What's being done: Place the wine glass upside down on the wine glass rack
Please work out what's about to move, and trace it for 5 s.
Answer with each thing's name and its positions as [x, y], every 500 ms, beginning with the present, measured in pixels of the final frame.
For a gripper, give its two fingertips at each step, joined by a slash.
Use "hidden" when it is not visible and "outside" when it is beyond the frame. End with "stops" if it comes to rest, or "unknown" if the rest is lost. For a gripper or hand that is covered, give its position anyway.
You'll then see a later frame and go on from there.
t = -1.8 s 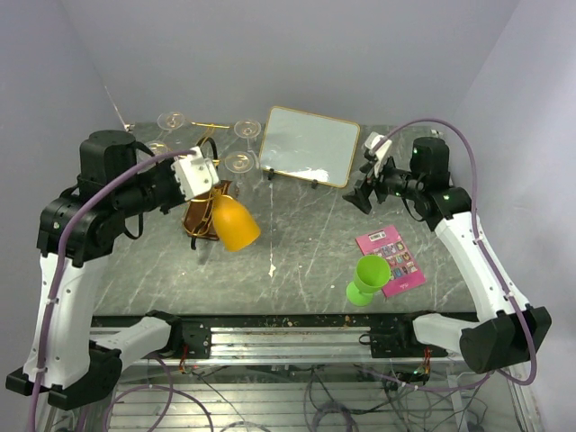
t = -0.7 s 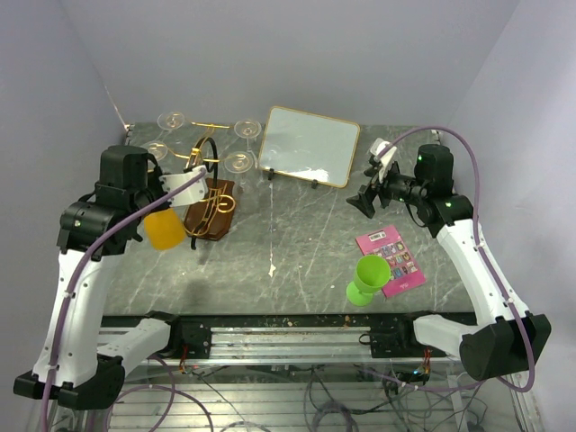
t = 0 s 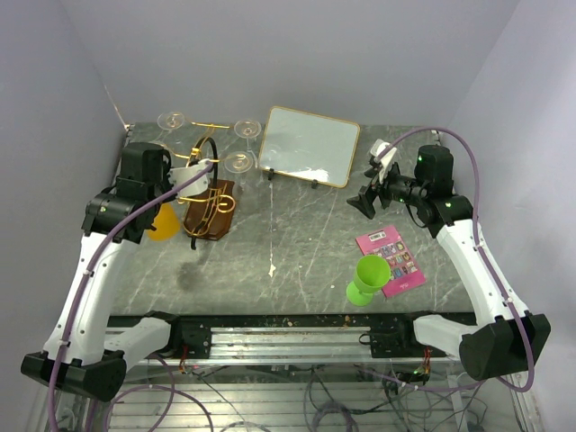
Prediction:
robot's left gripper: [139, 179]/[139, 179] [136, 179]/[136, 179] [134, 181]/[134, 181] [131, 181]/[131, 181] [130, 183]/[130, 183] [134, 186]/[134, 186] [138, 189]/[138, 190] [142, 192]/[143, 195] [143, 193]/[145, 198] [144, 192]/[148, 203] [146, 171]/[159, 194]
robot's right gripper: [348, 200]/[364, 174] [348, 200]/[364, 174] [348, 200]/[364, 175] [348, 200]/[364, 174] [348, 200]/[364, 174] [348, 200]/[364, 174] [348, 200]/[365, 174] [348, 200]/[365, 174] [348, 200]/[365, 174] [352, 201]/[369, 175] [363, 207]/[379, 179]

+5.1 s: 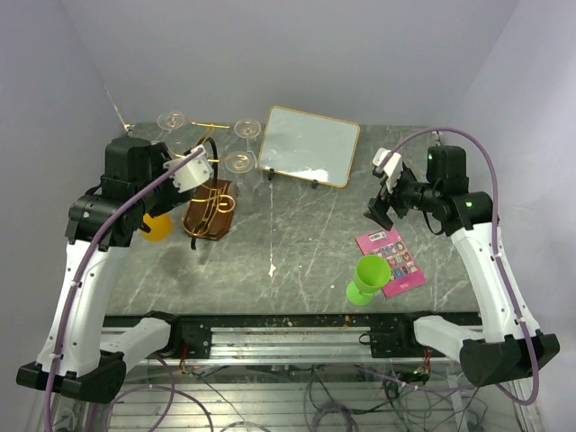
green plastic wine glass: [368, 279] [368, 279] [368, 279] [366, 277] [353, 232] [339, 184] [318, 144] [302, 140] [302, 141] [301, 142] [293, 148]
robot's left gripper: [146, 162]/[164, 191] [134, 143]/[166, 170] [133, 144]/[165, 169] [133, 144]/[165, 169] [134, 145]/[167, 169] [158, 135]/[193, 155] [210, 128]/[237, 141] [241, 135]/[257, 139] [258, 141]/[262, 141] [263, 144]/[263, 144] [258, 147]/[258, 147]
robot's right gripper: [365, 213]/[380, 184] [375, 251]/[382, 222] [372, 262]/[376, 244] [368, 257]/[369, 253] [363, 234]/[363, 232] [354, 165]/[355, 163] [340, 126]/[340, 125] [326, 124]/[327, 122] [326, 123]/[326, 121] [325, 126]/[326, 124] [328, 139]/[340, 120]

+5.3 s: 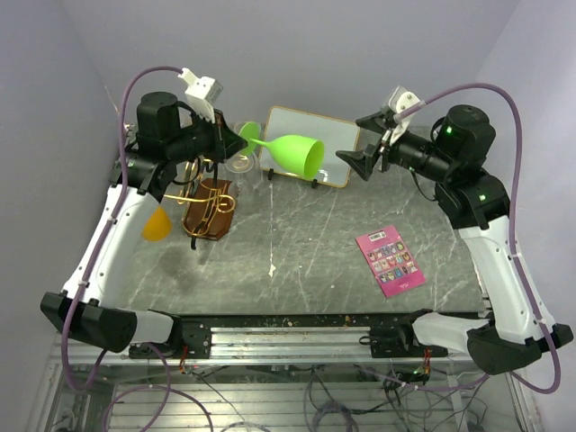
green plastic wine glass: [285, 151] [273, 194] [253, 227] [224, 236] [211, 228] [216, 224] [219, 225] [222, 227] [225, 229] stops
robot's left gripper: [248, 143]/[248, 143] [246, 160]/[246, 160] [237, 195]/[237, 195] [216, 200]/[216, 200] [205, 190]/[205, 190] [211, 186]/[211, 186] [216, 188]/[216, 188] [223, 190]/[223, 190] [227, 192]/[227, 192] [228, 194]/[228, 194] [226, 197]/[226, 197]
robot's right gripper: [337, 151]/[355, 122] [347, 175]/[365, 140] [345, 209]/[361, 177] [349, 224]/[365, 193] [348, 225]/[365, 196] [347, 228]/[364, 200] stops

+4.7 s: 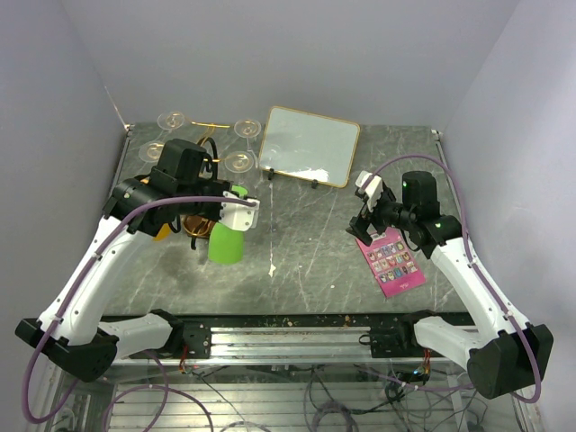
robot's left gripper: [227, 195]/[227, 195] [225, 198]/[225, 198] [221, 199]/[221, 199] [220, 201]/[220, 203] [219, 206]/[218, 211] [217, 207]/[214, 218] [216, 202]/[210, 225] [209, 187]/[207, 223] [149, 145]/[184, 169] [128, 143]/[170, 147] [126, 147]/[168, 149]
robot's right gripper: [347, 229]/[362, 201] [347, 229]/[362, 201] [346, 229]/[362, 201] [346, 229]/[362, 201] [346, 229]/[362, 201] [346, 229]/[362, 201] [347, 230]/[362, 202] [349, 228]/[365, 200] [363, 187]/[392, 168] [380, 161]/[417, 152] [387, 161]/[425, 151]

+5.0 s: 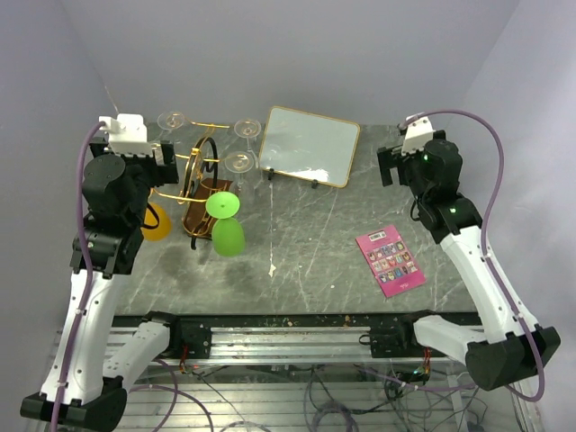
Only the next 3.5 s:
robot's left gripper: [126, 147]/[168, 149] [129, 153]/[171, 159] [117, 159]/[160, 163] [115, 164]/[159, 166] [118, 168]/[161, 170] stops
robot's right gripper: [387, 161]/[425, 151] [389, 165]/[428, 152] [416, 163]/[459, 156] [422, 170]/[466, 164] [418, 172]/[460, 166] [415, 172]/[456, 165] stops

